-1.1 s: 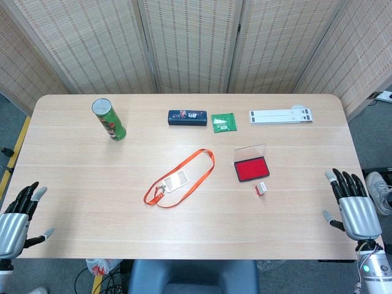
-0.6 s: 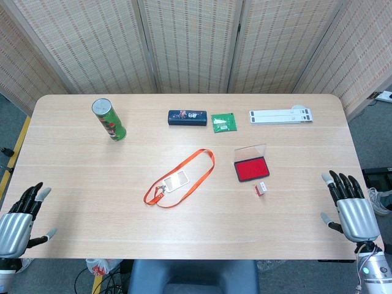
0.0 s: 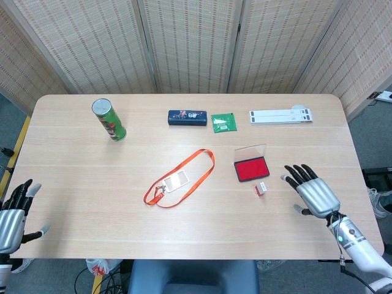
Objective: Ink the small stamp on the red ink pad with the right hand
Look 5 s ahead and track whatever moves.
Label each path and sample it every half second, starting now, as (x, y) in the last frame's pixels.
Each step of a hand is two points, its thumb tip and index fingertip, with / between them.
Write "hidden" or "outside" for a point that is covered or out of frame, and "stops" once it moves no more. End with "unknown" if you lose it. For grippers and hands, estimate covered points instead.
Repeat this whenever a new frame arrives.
small red and white stamp: (261, 189) (261, 189) (261, 189) (261, 189) (261, 189) (260, 185) (260, 178) (259, 170) (257, 168) stops
right robot hand: (295, 206)/(282, 177) (284, 198)/(271, 172) (271, 196)/(260, 173) (265, 194)/(256, 176) (263, 193)/(257, 180) (262, 190)/(257, 178) (262, 183)/(257, 171) (261, 176)/(256, 163) (258, 173)/(254, 161) stops

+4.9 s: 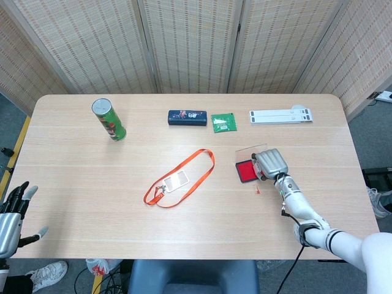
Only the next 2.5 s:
small red and white stamp: (257, 168) (252, 172) (254, 192) (253, 194) stops
right robot hand: (258, 175)/(254, 162) (254, 178)/(249, 165) (256, 196)/(251, 184) (256, 199)/(249, 186) (259, 203)/(247, 179) (262, 206)/(244, 171)

